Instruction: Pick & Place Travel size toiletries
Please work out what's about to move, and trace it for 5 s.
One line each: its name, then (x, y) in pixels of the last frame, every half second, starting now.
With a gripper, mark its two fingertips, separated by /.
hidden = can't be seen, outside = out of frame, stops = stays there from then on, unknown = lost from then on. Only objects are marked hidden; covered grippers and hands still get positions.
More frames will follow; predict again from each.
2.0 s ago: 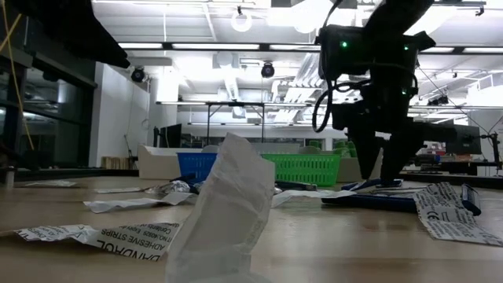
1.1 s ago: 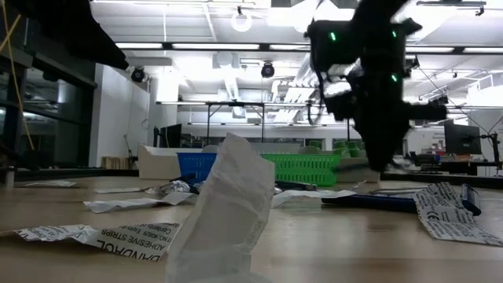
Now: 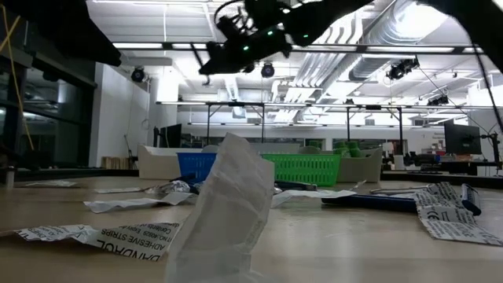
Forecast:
blue disposable razor: (200, 64) (187, 100) hidden hidden hidden hidden hidden hidden hidden hidden hidden
robot's left gripper: (122, 61)/(122, 54) (121, 62)/(121, 56) (121, 62)/(121, 56) (121, 62)/(121, 56) (119, 64)/(118, 56) (119, 66)/(118, 58) (135, 83)/(132, 77) (169, 122)/(160, 122) (193, 166)/(168, 173) (197, 181)/(174, 187) (187, 188)/(173, 190)
robot's right gripper: (200, 70)/(202, 70) (189, 105)/(191, 106) (190, 107)/(195, 108) (203, 93)/(209, 98) (220, 73)/(223, 77) (254, 69)/(255, 71) (309, 66)/(312, 76) (337, 56)/(335, 71) (369, 89)/(364, 100) (393, 95)/(384, 109) (395, 88)/(385, 104)

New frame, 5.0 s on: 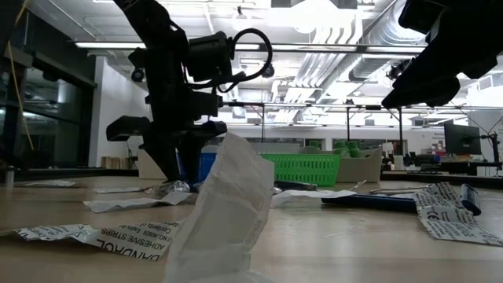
blue disposable razor: (189, 182) (189, 182) (189, 182) (189, 182) (189, 182) (190, 182) (188, 182) (183, 182) (178, 182) (181, 182) (183, 182)
robot's left gripper: (187, 188)/(173, 190) (184, 189)/(172, 191) (192, 180)/(179, 182) (196, 179)/(176, 182) (188, 178)/(173, 182) (188, 178)/(183, 181) (194, 180)/(193, 181) (188, 181)/(187, 182) (177, 176)/(174, 177) (175, 177)/(175, 179) (176, 184)/(178, 185)

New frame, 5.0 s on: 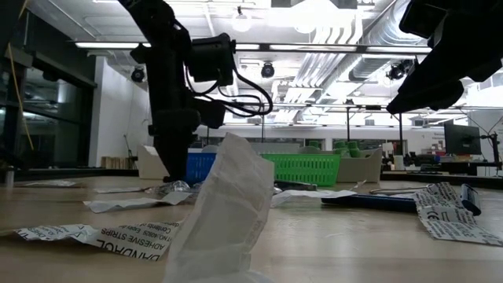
blue disposable razor: (183, 182) (180, 183) (176, 184) (173, 182) (173, 182) (172, 182) (168, 171) (175, 127) (191, 127) (176, 142) hidden
flat white wrapper strip: (126, 189) (126, 189) (126, 189) (126, 189) (125, 189) (117, 190) (106, 190) stops
robot's left gripper: (176, 184)/(178, 185) (169, 178)/(167, 178) (167, 176)/(157, 179) (175, 171)/(162, 174) (179, 180)/(164, 182) (175, 192)/(159, 194) (166, 190)/(164, 191) (185, 117)/(184, 117) (186, 128)/(186, 128) (186, 144)/(185, 146) (188, 125)/(190, 128)
robot's right gripper: (400, 94)/(390, 110) (401, 95)/(391, 111) (403, 98)/(393, 113) (404, 100)/(394, 115) (415, 100)/(403, 116) (420, 109)/(407, 124) (420, 109)/(407, 124) (415, 107)/(404, 122) (415, 107)/(403, 122) (413, 105)/(403, 121) (437, 101)/(429, 126)

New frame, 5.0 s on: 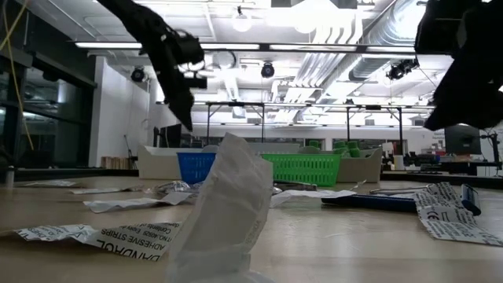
blue disposable razor: (402, 202) (402, 202) (402, 202) (402, 202) (402, 202) (402, 204) (401, 204) (391, 195) (387, 179) (359, 149) (316, 126)
white paper wrapper strip: (312, 197) (312, 197) (312, 197) (312, 197) (312, 193) (315, 198) (317, 204) stops
printed bandage wrapper: (454, 215) (454, 215) (454, 215) (454, 215) (454, 215) (454, 217) (448, 218) (424, 218) stops
robot's left gripper: (188, 125)/(190, 128) (201, 93)/(201, 94) (200, 88)/(199, 89) (197, 89)/(196, 90) (197, 89)/(196, 90) (197, 90)/(196, 91) (195, 91)/(193, 92) (195, 91)/(193, 92) (194, 91)/(192, 92) (182, 113)/(180, 114) (205, 118)/(201, 111)
robot's right gripper: (437, 101)/(429, 126) (452, 116)/(459, 146) (455, 180)/(468, 210) (457, 179)/(478, 214) (460, 188)/(476, 213) (463, 195)/(468, 204) (455, 192)/(455, 193) (449, 188)/(449, 188) (437, 151)/(437, 151) (404, 130)/(403, 130) (350, 121)/(350, 121)

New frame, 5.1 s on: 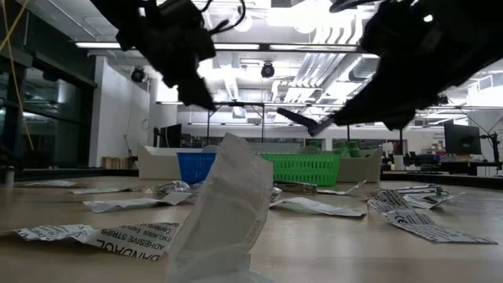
blue disposable razor: (307, 122) (284, 80) (280, 68) (277, 65) (272, 71) (243, 97) (214, 123) (190, 142) (173, 151) (163, 156) (163, 156)
robot's left gripper: (217, 109)/(213, 99) (266, 86)/(264, 62) (280, 66)/(279, 39) (282, 52)/(282, 39) (282, 49)/(282, 46) (249, 91)/(250, 90) (214, 120)/(215, 120) (194, 133)/(196, 134) (188, 134)/(191, 136) (181, 117)/(189, 121) (183, 108)/(188, 109)
robot's right gripper: (338, 119)/(338, 119) (303, 86)/(303, 86) (297, 74)/(297, 75) (294, 78)/(294, 78) (293, 79)/(295, 80) (299, 68)/(308, 77) (299, 68)/(309, 79) (299, 73)/(310, 84) (299, 74)/(310, 86) (301, 82)/(314, 99) (322, 94)/(328, 113)

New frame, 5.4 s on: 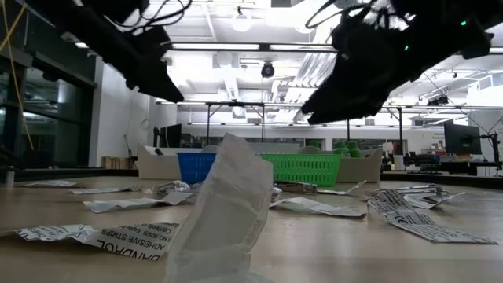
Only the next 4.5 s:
metal nail clipper: (296, 186) (296, 186) (299, 188) (295, 186) (279, 134) (300, 147) (305, 158) hidden hidden hidden
robot's left gripper: (178, 100)/(182, 98) (169, 93)/(173, 93) (165, 94)/(168, 93) stops
robot's right gripper: (302, 111)/(309, 121) (278, 171)/(291, 169) (287, 187)/(295, 184) (284, 188)/(285, 187) (267, 134)/(269, 134) (290, 146)/(290, 146) (296, 151)/(299, 149) (311, 130)/(317, 132) (394, 137)/(392, 140) (422, 159)/(416, 159)

